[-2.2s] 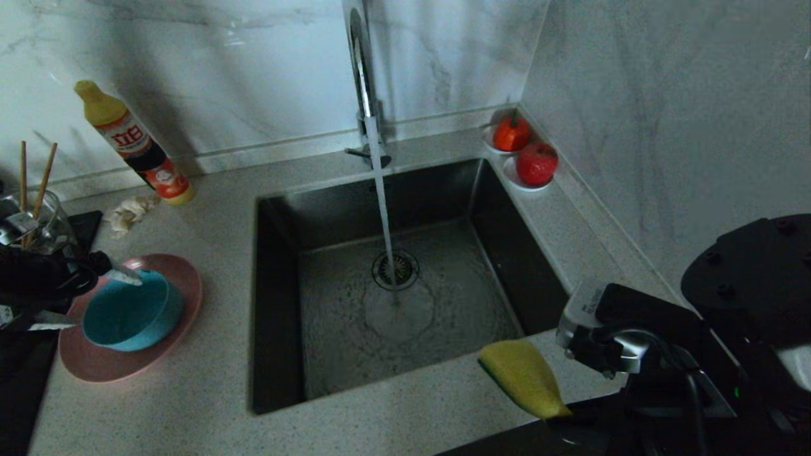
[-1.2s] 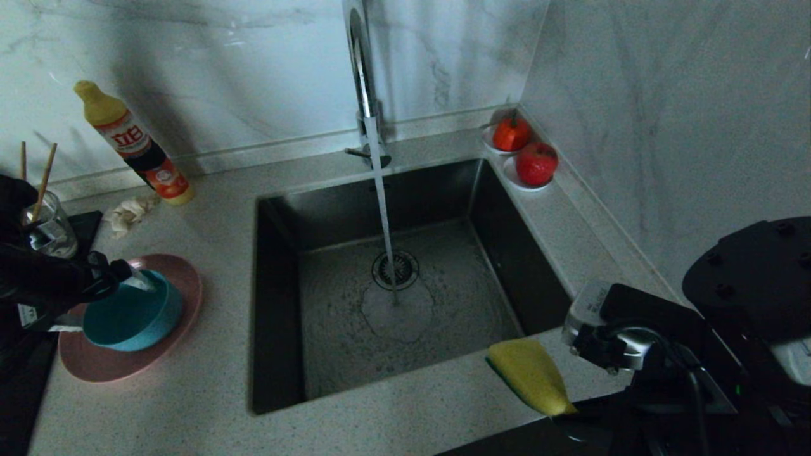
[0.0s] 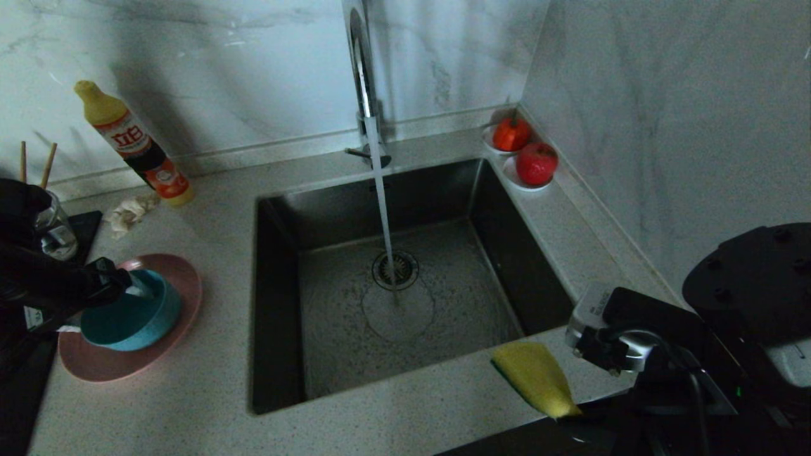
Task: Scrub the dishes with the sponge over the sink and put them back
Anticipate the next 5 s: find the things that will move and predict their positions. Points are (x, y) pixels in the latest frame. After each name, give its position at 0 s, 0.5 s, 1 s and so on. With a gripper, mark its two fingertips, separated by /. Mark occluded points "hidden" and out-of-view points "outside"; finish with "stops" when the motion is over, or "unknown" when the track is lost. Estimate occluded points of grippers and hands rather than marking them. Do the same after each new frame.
blue bowl: (130, 310) (136, 293) (141, 276) (137, 230) (186, 192) (276, 199) (323, 219) (344, 218) (359, 221) (366, 228) (367, 233)
yellow and green sponge: (541, 385) (541, 385) (541, 385) (543, 381) (549, 372) (560, 364) (568, 362) (572, 368) (577, 373) (581, 374) (586, 378)
robot's left gripper: (96, 325)/(151, 295) (123, 307)/(125, 307) (121, 297)/(123, 296) (104, 252)/(106, 250) (163, 204)/(165, 203) (267, 219)/(269, 218) (304, 237)/(305, 236) (326, 233)/(328, 232) (337, 239)/(339, 239) (346, 244)/(348, 243) (348, 250)/(349, 249)
robot's right gripper: (564, 425)/(565, 422) (565, 425)/(566, 423) (565, 425)/(566, 423) (567, 424)/(568, 422) (574, 411)/(575, 409) (586, 408)/(587, 406) (593, 404)/(595, 402) (600, 414)/(601, 412) (603, 417)/(604, 415) (606, 417)/(607, 415) (611, 419)/(612, 417)

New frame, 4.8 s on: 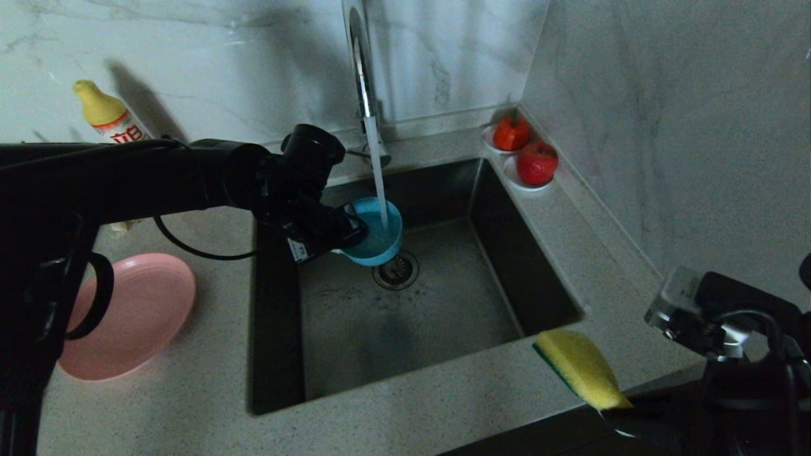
blue bowl: (369, 232) (363, 234) (354, 233) (316, 205) (293, 167) (292, 134) (289, 128) (287, 125) (283, 119) (271, 100) (273, 109)
yellow and green sponge: (584, 375) (588, 382) (591, 389) (594, 390) (584, 398) (579, 400) (577, 399) (575, 398) (572, 396) stops
robot's left gripper: (347, 247)/(348, 247) (348, 251)/(349, 250) (331, 249)/(333, 248) (286, 218)/(288, 218) (264, 177)/(267, 177) (262, 141)/(264, 141) (274, 133)/(276, 133) (269, 127)/(271, 127) (251, 102)/(254, 103) (237, 81)/(240, 82) (237, 84)/(241, 84)
robot's right gripper: (609, 418)/(610, 416) (612, 425)/(613, 423) (618, 432)/(619, 430) (620, 433)/(621, 431) (610, 440)/(611, 437) (605, 442)/(606, 440) (602, 441)/(603, 439) (601, 442)/(602, 440) (599, 438)/(600, 436) (594, 436)/(595, 433) (592, 436)/(593, 434)

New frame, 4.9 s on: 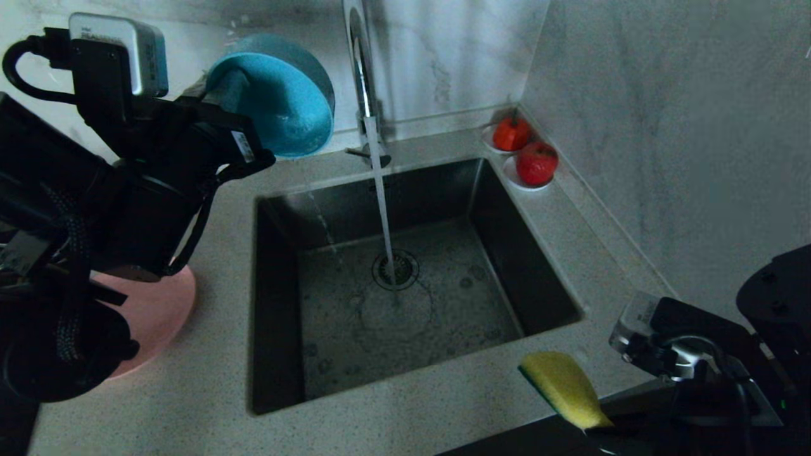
blue bowl: (269, 96) (284, 149) (289, 251) (294, 274) (319, 256) (329, 240) (338, 246) (347, 257) (353, 264) (350, 271) (353, 263)
yellow and green sponge: (568, 395) (564, 401) (549, 424) (536, 452) (497, 428) (430, 422) (396, 397) (370, 367) (366, 341) (383, 299) (387, 283)
robot's left gripper: (235, 78)/(238, 79) (255, 127)/(258, 128) (269, 221)/(272, 222) (276, 240)/(278, 242) (292, 235)/(294, 235) (294, 231)/(297, 232) (305, 235)/(308, 235) (310, 248)/(312, 248) (320, 250)/(323, 251) (313, 257)/(316, 257) (318, 246)/(321, 246)
robot's right gripper: (592, 436)/(593, 434) (590, 443)/(591, 441) outside outside outside outside (400, 442)/(403, 441) (366, 405)/(369, 404) (369, 373)/(372, 373) (389, 324)/(391, 324) (397, 311)/(399, 312)

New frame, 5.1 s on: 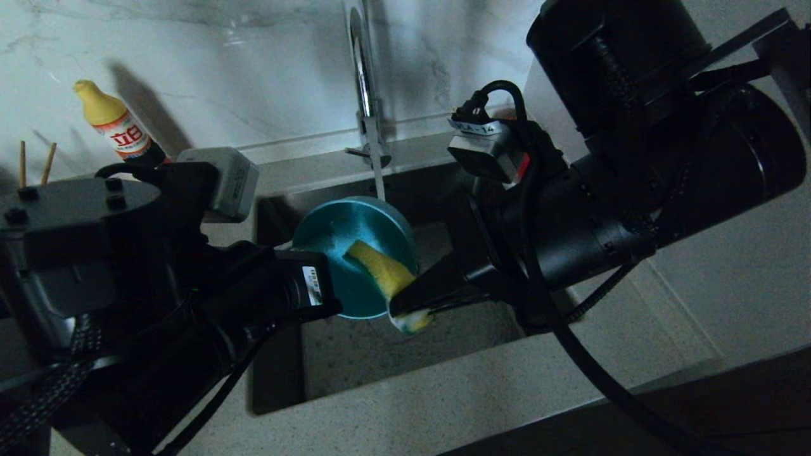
blue bowl: (355, 258) (355, 270) (357, 280) (357, 261) (358, 258) (358, 257) (359, 255) (363, 260) (363, 284) (358, 264) (354, 249)
yellow and green sponge: (387, 282) (378, 269) (380, 255) (391, 283) (391, 278) (391, 270) (395, 257) (394, 240) (379, 263) (376, 281) (357, 307)
robot's left gripper: (319, 241)/(322, 241) (322, 250)/(325, 251) (326, 258)/(328, 259) (324, 240)/(327, 240) (324, 235)/(327, 235) (325, 235)/(328, 235) (325, 235)/(328, 236) (330, 246)/(333, 247) (334, 262)/(337, 263) (326, 236)/(329, 237) (323, 228)/(325, 228)
robot's right gripper: (392, 312)/(394, 313) (375, 294)/(377, 294) (375, 265)/(378, 266) (397, 313)/(400, 313) (357, 347)/(359, 347) (348, 333)/(350, 333) (401, 277)/(403, 277) (405, 234)/(407, 235) (380, 245)/(382, 246) (375, 297)/(377, 298) (347, 347)/(349, 347)

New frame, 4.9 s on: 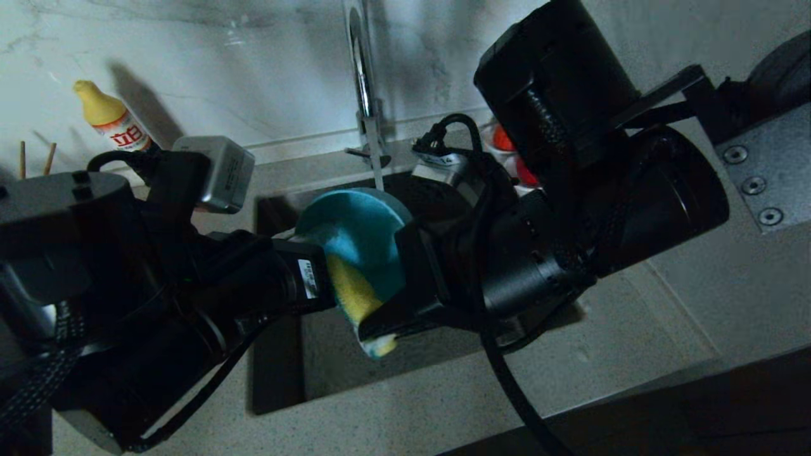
blue bowl: (354, 248) (355, 249) (354, 255) (354, 283) (354, 307) (356, 316) (349, 331) (337, 327) (339, 286) (350, 262) (353, 250)
yellow and green sponge: (359, 305) (351, 310) (382, 262) (387, 239) (388, 225) (405, 209) (468, 155) (508, 169) (514, 203) (517, 227) (521, 243)
robot's left gripper: (323, 227)/(325, 228) (323, 228)/(326, 228) (322, 234)/(324, 234) (324, 247)/(326, 248) (328, 276)/(331, 277) (326, 282)/(329, 282) (322, 304)/(325, 305) (307, 313)/(309, 313) (312, 285)/(314, 285) (326, 263)/(328, 263) (323, 257)/(325, 256)
robot's right gripper: (358, 337)/(360, 337) (334, 353)/(337, 353) (382, 280)/(384, 281) (413, 223)/(415, 224) (406, 219)/(407, 220) (421, 199)/(422, 201) (481, 144)/(482, 145) (525, 171)/(526, 172) (527, 211)/(527, 212) (533, 235)/(534, 236) (534, 251)/(535, 252)

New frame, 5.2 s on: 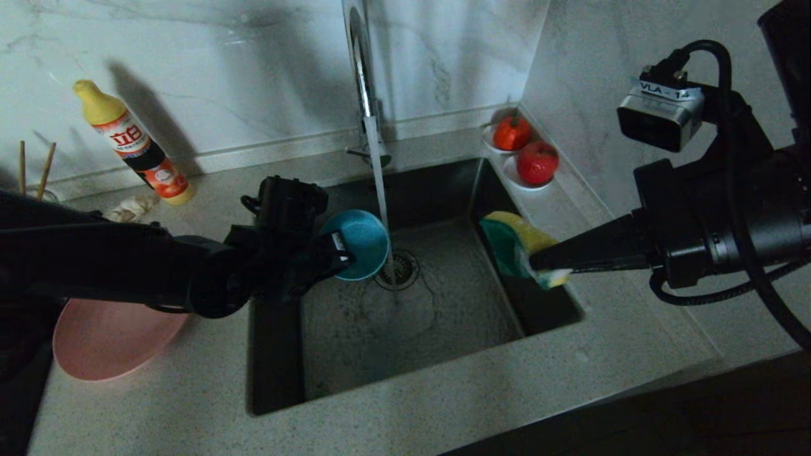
blue bowl: (354, 246) (363, 237) (366, 240) (364, 255) (361, 262) (362, 263) (369, 255) (370, 256) (359, 265) (344, 277) (313, 273)
yellow and green sponge: (522, 250) (533, 259) (536, 263) (539, 267) (538, 268) (537, 271) (537, 272) (538, 272) (540, 274) (542, 276) (554, 279)
robot's left gripper: (328, 252)/(329, 252) (339, 243)/(341, 242) (341, 247)/(343, 247) (338, 264)/(340, 263) (334, 271)/(336, 270) (338, 272)/(340, 272) (345, 265)/(346, 264) (346, 267)/(348, 266) (344, 272)/(346, 272) (330, 281)/(331, 280) (280, 282)/(282, 281)
robot's right gripper: (537, 264)/(538, 265) (551, 278)/(552, 278) (554, 282)/(555, 283) (557, 287)/(558, 287) (557, 287)/(557, 288) (556, 292)/(556, 292) (555, 292)/(556, 293) (556, 293)/(556, 294) (559, 291)/(560, 292) (559, 293)/(560, 293) (573, 301)/(573, 301)

